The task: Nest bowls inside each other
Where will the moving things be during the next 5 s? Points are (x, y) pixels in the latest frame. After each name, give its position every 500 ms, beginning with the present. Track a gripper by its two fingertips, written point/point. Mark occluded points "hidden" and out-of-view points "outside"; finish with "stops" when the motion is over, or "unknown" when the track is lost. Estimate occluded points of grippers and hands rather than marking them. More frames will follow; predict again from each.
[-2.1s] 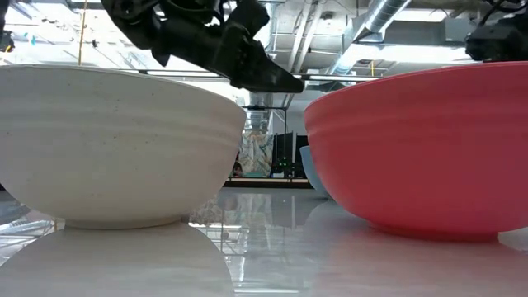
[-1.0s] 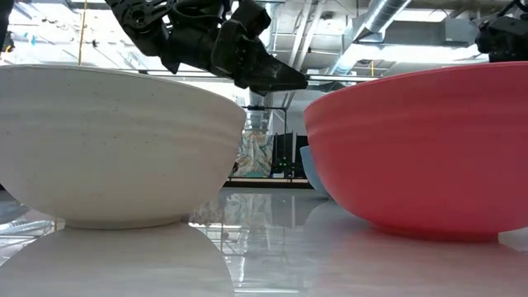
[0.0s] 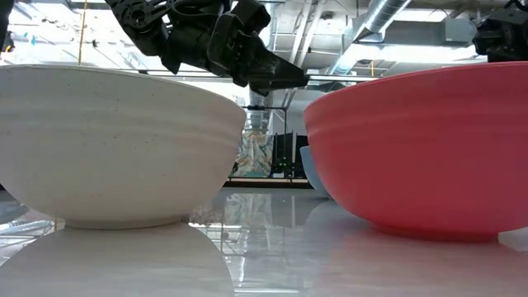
blue bowl: (360, 172) (360, 172) (360, 172) (360, 172) (358, 171) (331, 160) (318, 136) (304, 112) (288, 101) (286, 92) (297, 91)
robot's left gripper: (306, 79)/(303, 72) (306, 79)/(303, 72) (311, 101)/(308, 100) (328, 131)/(321, 140) (317, 150)/(310, 160) (309, 157)/(309, 157) (301, 154)/(301, 154) (279, 136)/(279, 136) (269, 124)/(269, 125) (270, 115)/(270, 115) (279, 108)/(279, 108)
robot's right gripper: (472, 97)/(472, 98) (477, 113)/(478, 114) (456, 93)/(456, 94) (448, 80)/(449, 86) (448, 78)/(449, 85) (446, 79)/(448, 85) (414, 75)/(417, 79) (362, 62)/(367, 64) (315, 58)/(319, 58) (303, 56)/(312, 54) (300, 74)/(311, 72)

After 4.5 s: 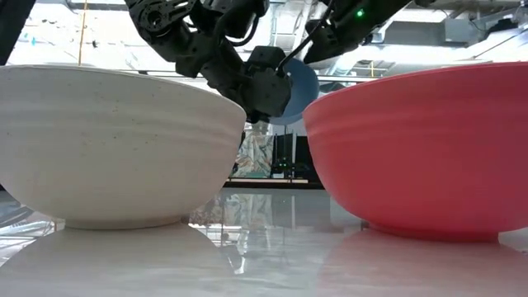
blue bowl: (286, 92) (297, 91) (305, 86) (338, 72) (431, 43) (473, 42) (476, 60) (471, 75) hidden hidden hidden
robot's left gripper: (270, 115)/(270, 115) (279, 108)/(279, 108) (293, 104)/(291, 109) (283, 31)/(282, 49) outside outside outside outside outside outside outside
robot's right gripper: (303, 56)/(312, 54) (300, 74)/(311, 72) (309, 85)/(309, 84) (335, 71)/(336, 71) (431, 64)/(431, 64) (473, 71)/(473, 72) (467, 93)/(467, 94) (469, 110)/(469, 110) (467, 116)/(472, 119) (462, 108)/(475, 118) (468, 105)/(482, 111)

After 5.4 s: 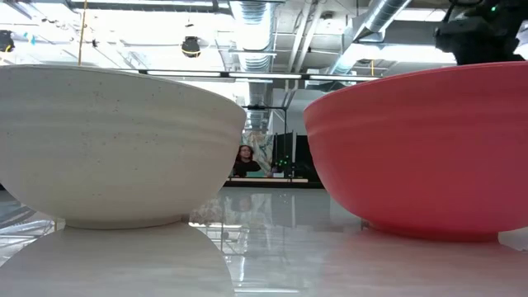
white speckled bowl: (114, 144) (114, 144) (114, 144) (114, 144) (114, 144) (114, 144) (114, 144) (105, 134) (141, 154) (241, 71) (297, 11)
robot's left gripper: outside outside outside outside outside (175, 74)/(142, 56) (178, 124)/(151, 103) (162, 164)/(135, 156) (178, 151)/(177, 150) (250, 43)/(250, 43) outside
robot's right gripper: (460, 95)/(473, 102) (489, 81)/(497, 85) (483, 76)/(483, 76) (495, 88)/(495, 88) (486, 89)/(486, 89) (480, 87)/(482, 89) (474, 88)/(476, 90) (474, 88)/(476, 90) (468, 87)/(471, 88) (435, 73)/(438, 75) (381, 29)/(384, 29)

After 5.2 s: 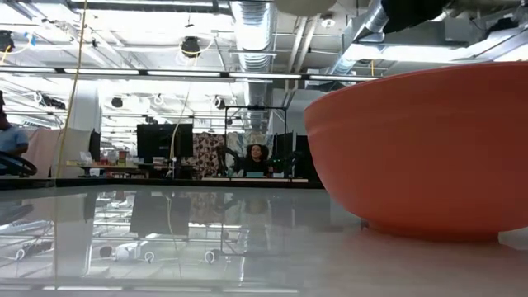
white speckled bowl: (304, 0) (285, 0) (278, 2) (274, 7) (266, 15) (258, 24) (250, 32) (249, 35) (254, 33) (266, 38) (284, 47)
robot's left gripper: outside outside outside outside (240, 7)/(240, 7) (232, 17)/(232, 17) (226, 25)/(226, 25) (225, 26)/(225, 26) (226, 25)/(226, 25) (234, 28)/(236, 28) (239, 29)/(253, 38)
robot's right gripper: (384, 28)/(386, 27) (382, 18)/(386, 17) (339, 16)/(342, 16) outside outside (293, 7)/(297, 7) (271, 18)/(283, 17) (267, 23)/(281, 20) (275, 28)/(284, 26) (282, 29)/(283, 29) (294, 35)/(295, 35)

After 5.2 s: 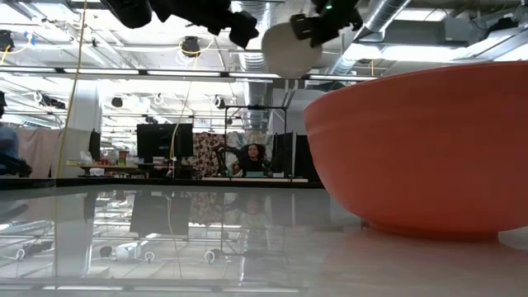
white speckled bowl: (291, 50) (351, 51) (399, 51) (430, 49) (461, 47) hidden hidden hidden hidden hidden hidden
robot's left gripper: (241, 22)/(257, 33) (258, 27)/(269, 36) (222, 7)/outside outside (188, 2)/outside (189, 2)/outside (188, 4)/outside (187, 10)/outside (194, 31)/(173, 10) (206, 33)/(182, 10) (236, 47)/(217, 27)
robot's right gripper: (310, 43)/(310, 43) (372, 63)/(372, 63) (420, 43)/(420, 43) (451, 66)/(451, 66) (467, 75)/(467, 75) (484, 89)/(484, 89) (476, 91)/(480, 94) (472, 88)/(482, 95) (463, 58)/(472, 66) (483, 69)/(486, 73) (478, 64)/(481, 68)

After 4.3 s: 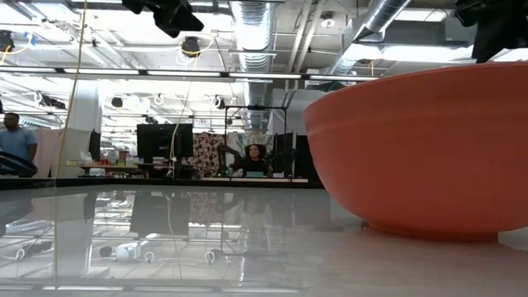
coral red bowl: (444, 148) (444, 148) (444, 148) (443, 149) (442, 149) (392, 130) (357, 136) (324, 87) (290, 38) (265, 11) (253, 17)
robot's left gripper: (201, 27)/(179, 4) (216, 42)/(194, 21) (268, 100)/(259, 80) (319, 95)/(329, 72) (323, 128)/(334, 111) (318, 169)/(326, 162) (325, 155)/(325, 155) (308, 24)/(308, 24) outside (234, 1)/(234, 1) (223, 11)/(223, 11)
robot's right gripper: (473, 56)/(478, 61) (488, 77)/(491, 81) (477, 56)/(480, 60) (477, 55)/(481, 59) (477, 55)/(480, 59) (476, 54)/(479, 58) (474, 54)/(477, 58) (443, 47)/(446, 50) (368, 18)/(370, 20) (315, 30)/(318, 29) (281, 7)/(289, 7)

